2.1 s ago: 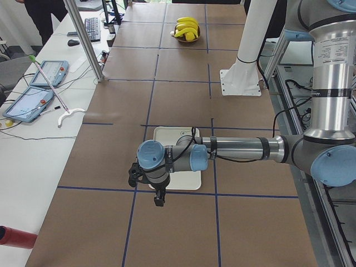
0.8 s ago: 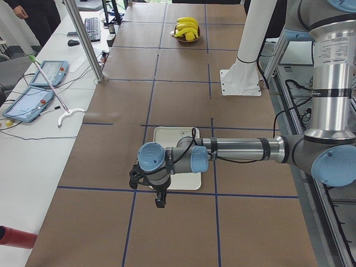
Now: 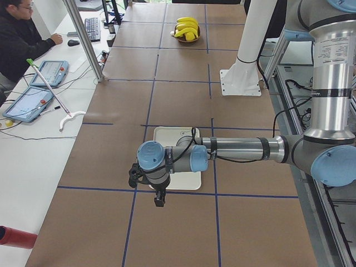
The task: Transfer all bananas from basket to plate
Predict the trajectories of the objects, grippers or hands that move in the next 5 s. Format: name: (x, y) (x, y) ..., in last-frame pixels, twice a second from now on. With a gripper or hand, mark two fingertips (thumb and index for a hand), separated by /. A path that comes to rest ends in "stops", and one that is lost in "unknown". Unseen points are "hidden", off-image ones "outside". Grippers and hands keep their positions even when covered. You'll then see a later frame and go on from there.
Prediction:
hand on the left: (59, 37)/(62, 39) (67, 37)/(71, 37) (72, 37)/(77, 35) stops
robot's right gripper: outside outside outside outside (183, 1)/outside (187, 7)/(187, 3) (191, 13)/(191, 9) (191, 18)/(191, 14) (192, 20)/(192, 16) stops

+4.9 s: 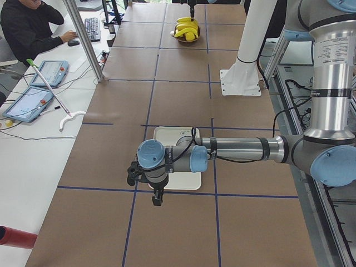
bright yellow banana: (188, 21) (188, 21) (188, 21) (188, 21) (189, 18) (190, 15) (186, 11) (174, 7) (169, 11) (170, 24) (172, 37)
robot's left gripper: (160, 201)/(164, 180) (160, 201)/(164, 180) (160, 201)/(164, 180) (160, 200)/(164, 180) (159, 200)/(163, 179) (159, 200)/(163, 179) (159, 201)/(163, 180) (157, 198)/(161, 178) (148, 169)/(152, 150) (146, 121)/(146, 105) (156, 84)/(154, 69)
robot's right gripper: (192, 22)/(192, 17) (192, 22)/(192, 18) (192, 22)/(192, 19) (192, 22)/(192, 20) (192, 22)/(192, 20) (195, 17)/(194, 15) (192, 3)/(191, 1) outside (171, 12)/(171, 10) (173, 27)/(173, 26) (177, 38)/(176, 37)

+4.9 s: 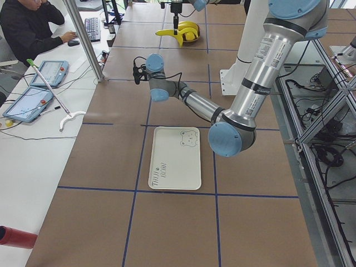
bright yellow banana: (171, 35) (175, 44) (177, 48) (179, 51) (180, 52) (180, 53) (176, 63) (166, 87) (166, 120) (169, 154) (171, 161)
robot's left gripper: (153, 91)/(151, 76) (165, 64)/(162, 50) (174, 56)/(171, 42) (176, 54)/(173, 40) (176, 52)/(175, 44) (177, 52)/(176, 46) (174, 62)/(173, 56) (165, 85)/(164, 79) (157, 130)/(157, 124) (168, 162)/(167, 155) (171, 172)/(170, 165)
robot's right gripper: (176, 35)/(176, 34) (180, 45)/(179, 44) (183, 49)/(181, 48) (184, 49)/(183, 49) (184, 49)/(183, 49) (185, 47)/(183, 47) (185, 43)/(183, 43) (182, 36)/(182, 35) (180, 33)/(180, 32) stops

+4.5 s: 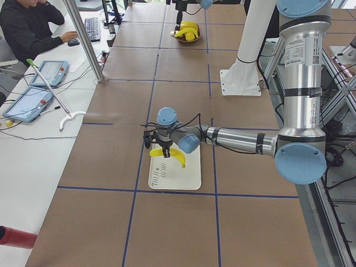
bright yellow banana: (169, 154) (171, 161) (173, 167) (175, 174) stops
robot's left gripper: (167, 161)/(166, 155) (171, 171)/(170, 165) (171, 174)/(170, 163) (168, 166)/(167, 151) (166, 157)/(166, 143) (165, 155)/(165, 141) stops
robot's right gripper: (178, 32)/(179, 30) (178, 32)/(179, 30) (177, 32)/(178, 30) (177, 29)/(178, 26) (184, 23)/(183, 18) (189, 22)/(187, 17) (190, 23)/(188, 19) (189, 25)/(188, 22) (188, 26)/(187, 23) stops

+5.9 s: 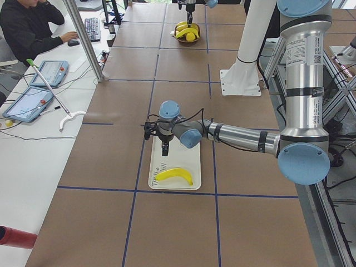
darker yellow banana: (188, 27) (188, 24) (188, 21) (185, 21) (181, 25) (181, 34) (185, 41) (189, 45) (192, 48) stops
robot's left gripper: (164, 155)/(164, 140) (164, 155)/(164, 140) (164, 155)/(164, 140) (164, 155)/(164, 140) (158, 141)/(159, 127) (157, 102)/(154, 88) (163, 73)/(160, 58) (174, 59)/(172, 44) (182, 54)/(180, 40) (185, 53)/(184, 39) (186, 51)/(186, 40)
robot's right gripper: (189, 28)/(189, 26) (190, 27)/(189, 26) (189, 21)/(189, 20) (188, 16)/(187, 16) (182, 21)/(181, 21) (182, 34)/(182, 34) (187, 43)/(186, 43) (191, 45)/(190, 46) stops

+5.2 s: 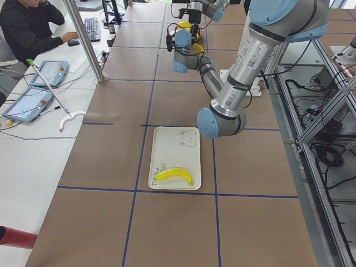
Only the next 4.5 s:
darker yellow banana: (193, 48) (193, 49) (181, 67) (172, 91) (176, 126) (177, 140) (178, 155) (179, 162) stops
robot's left gripper: (186, 49)/(186, 43) (186, 49)/(186, 44) (180, 63)/(179, 58) (168, 93)/(167, 88) (173, 128)/(171, 123) (176, 152)/(174, 147) (175, 161)/(173, 156) (175, 163)/(172, 150) (176, 153)/(172, 137) (171, 137)/(167, 122)
robot's right gripper: (193, 45)/(191, 46) (194, 41)/(192, 44) (193, 40)/(191, 43) (189, 41)/(188, 43) (186, 40)/(186, 42) (184, 39)/(185, 40) (184, 39)/(184, 40) (182, 36)/(183, 37) (183, 32)/(185, 32) (189, 28)/(191, 27)

